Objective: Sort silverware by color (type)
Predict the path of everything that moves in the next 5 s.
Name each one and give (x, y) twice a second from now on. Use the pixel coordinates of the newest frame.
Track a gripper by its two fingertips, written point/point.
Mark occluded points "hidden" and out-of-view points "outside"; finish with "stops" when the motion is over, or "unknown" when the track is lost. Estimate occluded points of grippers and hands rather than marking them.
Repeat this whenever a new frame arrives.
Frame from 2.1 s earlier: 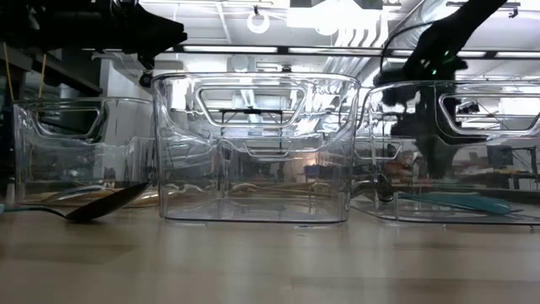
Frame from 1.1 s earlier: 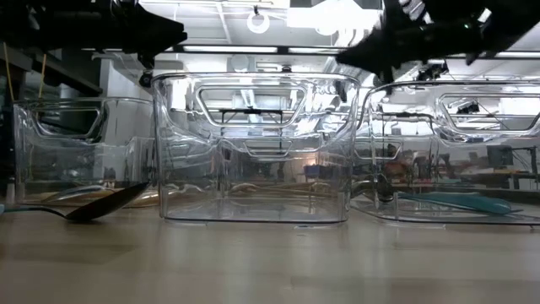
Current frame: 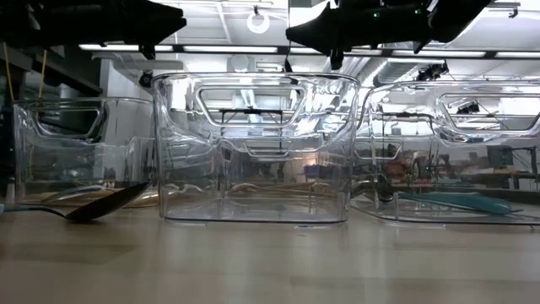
teal-handled metal spoon: (288, 33) (289, 35) (347, 65) (398, 95) (416, 125) (435, 155) (441, 171) (446, 194) (447, 198) stops
robot's right gripper: (288, 35)/(288, 35) (288, 38)/(288, 38) (328, 62)/(328, 62) (386, 98)/(386, 98) (403, 145)/(403, 145) (405, 162)/(405, 162) (405, 162)/(405, 162) (400, 161)/(409, 163) (380, 86)/(388, 90) (369, 82)/(374, 91) (308, 60)/(310, 66)

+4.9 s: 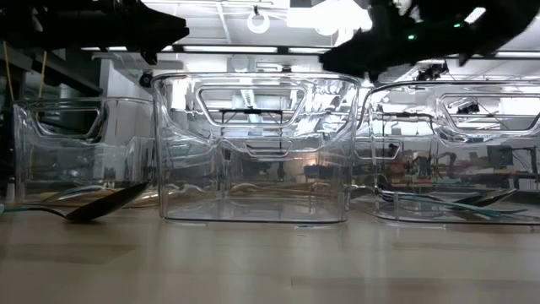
robot's right gripper: (320, 60)/(322, 66) (278, 66)/(281, 71) (274, 40)/(275, 47) (319, 37)/(319, 43) (326, 33)/(326, 39) (326, 33)/(326, 40) (325, 37)/(325, 43) (325, 37)/(325, 43) (325, 38)/(325, 45) (347, 85)/(356, 88) (385, 154)/(396, 157)

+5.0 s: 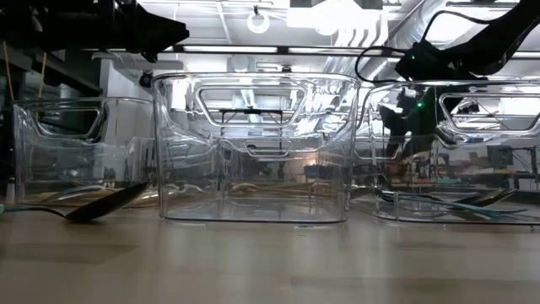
gray-blue-handled metal spoon: (409, 189) (409, 189) (409, 189) (409, 189) (409, 189) (409, 189) (409, 189) (408, 187) (403, 182) (391, 166) (346, 103)
robot's right gripper: (385, 154)/(396, 157) (376, 171)/(386, 177) (377, 180)/(387, 185) (381, 184)/(390, 188) (391, 191)/(400, 193) (393, 191)/(402, 193) (394, 192)/(402, 193) (392, 200)/(400, 200) (396, 201)/(398, 201) (388, 181)/(390, 182) (361, 131)/(362, 131)

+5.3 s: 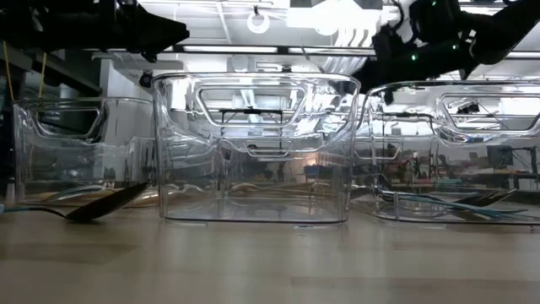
gray-blue-handled metal spoon: (322, 70) (318, 34) (318, 32) (317, 30) (308, 25) (258, 24) (240, 23) (239, 23) (239, 23) (237, 29) (235, 35)
robot's left gripper: (189, 33)/(186, 29) (199, 40)/(197, 36) (201, 40)/(199, 35) (200, 36)/(199, 31) (209, 22)/(207, 16) (233, 36)/(231, 30) (235, 29)/(233, 23) (241, 26)/(236, 14) (250, 26)/(245, 16) (249, 27)/(248, 25) (241, 37)/(241, 36)
robot's right gripper: (337, 88)/(338, 90) (329, 53)/(330, 54) (329, 53)/(329, 55) (329, 53)/(329, 55) (319, 47)/(319, 49) (269, 50)/(270, 52) (252, 49)/(253, 51) (252, 45)/(252, 47) (252, 47)/(252, 49) (252, 50)/(253, 57) (277, 58)/(280, 66)

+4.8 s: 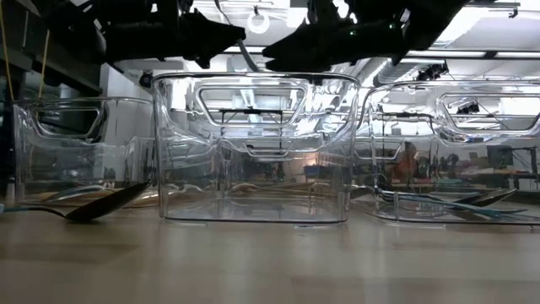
gray-blue-handled metal spoon: (235, 34) (235, 37) (256, 78) (266, 110) (276, 125) (320, 185) (319, 201) stops
clear plastic bin: (256, 148) (256, 148) (256, 148) (268, 149) stops
robot's left gripper: (245, 34)/(245, 33) (246, 35)/(245, 35) (267, 91)/(265, 92) (277, 127)/(275, 128) (275, 129)/(271, 133) (281, 124)/(271, 132) (263, 92)/(256, 100) (212, 42)/(211, 42) (200, 30)/(196, 26) stops
robot's right gripper: (264, 54)/(265, 65) (291, 62)/(296, 68) (291, 64)/(296, 69) (292, 65)/(297, 70) (292, 65)/(297, 71) (292, 65)/(297, 71) (293, 67)/(297, 73) (292, 66)/(297, 71) (290, 60)/(295, 65) (292, 65)/(297, 71) (327, 86)/(338, 84)

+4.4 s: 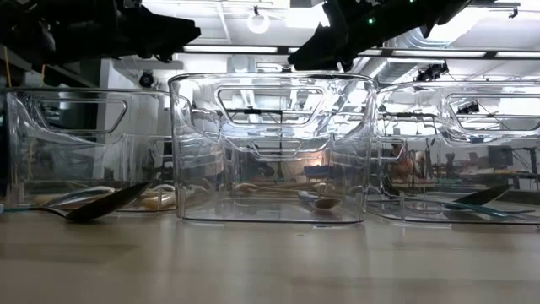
robot's left gripper: (200, 31)/(195, 26) (200, 31)/(196, 26) (201, 37)/(196, 32) (201, 40)/(196, 34) stops
robot's right gripper: (290, 62)/(295, 67) (315, 83)/(325, 82) (374, 123)/(387, 119) (405, 175)/(419, 175) (419, 183)/(433, 181) (416, 185)/(430, 184) (408, 179)/(422, 180) (396, 180)/(411, 183) (417, 194)/(433, 194) (413, 194)/(429, 195) (389, 177)/(403, 179)

